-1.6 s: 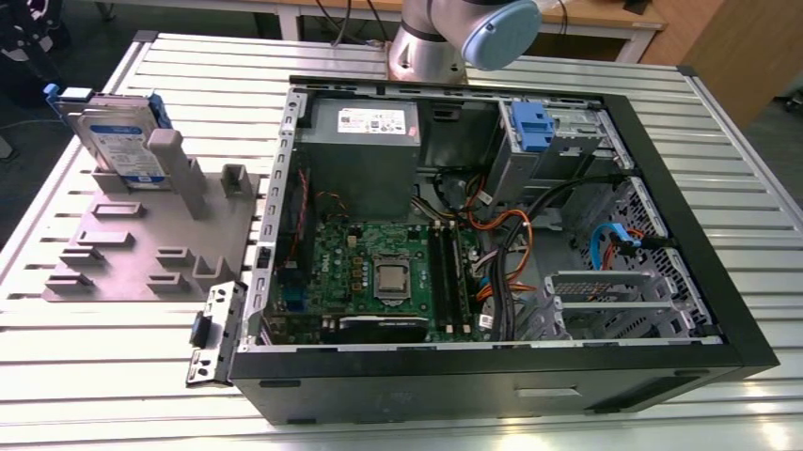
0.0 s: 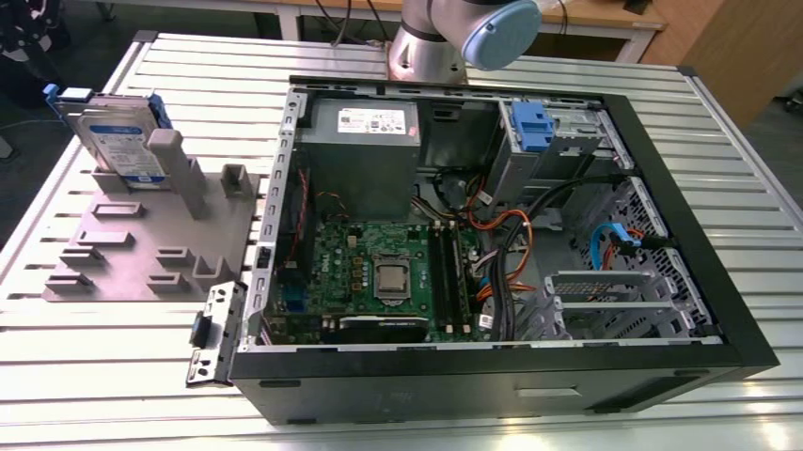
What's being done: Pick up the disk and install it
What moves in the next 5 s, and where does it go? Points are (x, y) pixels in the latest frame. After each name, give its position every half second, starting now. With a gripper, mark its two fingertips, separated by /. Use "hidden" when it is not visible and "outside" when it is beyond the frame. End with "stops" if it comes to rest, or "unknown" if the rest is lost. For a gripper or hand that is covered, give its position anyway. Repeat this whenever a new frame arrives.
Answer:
gripper: (52, 77)/(52, 77) (52, 77)/(51, 77) (51, 77)/(51, 77) (50, 77)/(50, 78) (50, 78)/(49, 78) (49, 78)/(49, 78) (49, 78)/(49, 78) (49, 78)/(49, 78) (54, 75)/(45, 82) (62, 70)/(42, 88) (70, 69)/(44, 93)

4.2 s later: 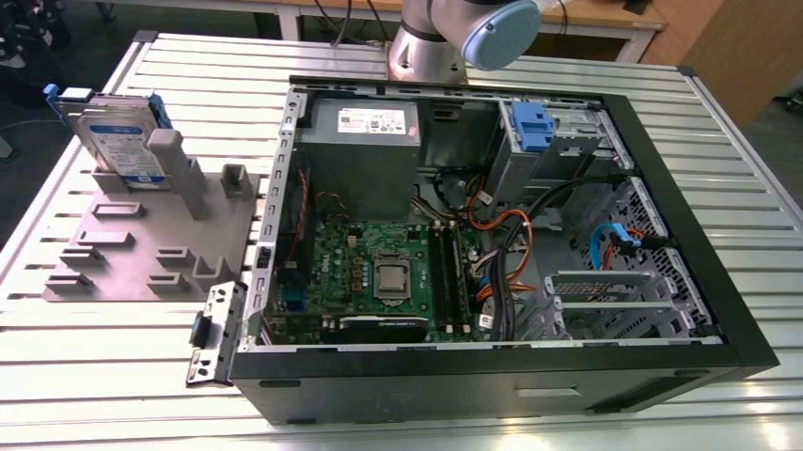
gripper: (56, 73)/(44, 85) (65, 68)/(43, 89) (73, 69)/(44, 96) (78, 73)/(50, 100) (80, 76)/(55, 104) (82, 80)/(58, 108) stops

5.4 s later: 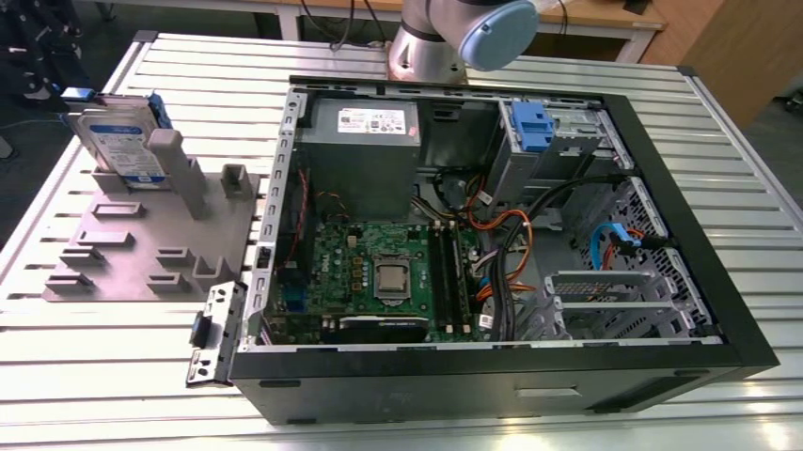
gripper: (86, 85)/(65, 113) (86, 87)/(66, 114) (86, 91)/(66, 118) (89, 95)/(70, 122) (90, 97)/(71, 124) (90, 98)/(71, 125) (90, 99)/(71, 127) (92, 101)/(73, 129) (93, 103)/(75, 131) stops

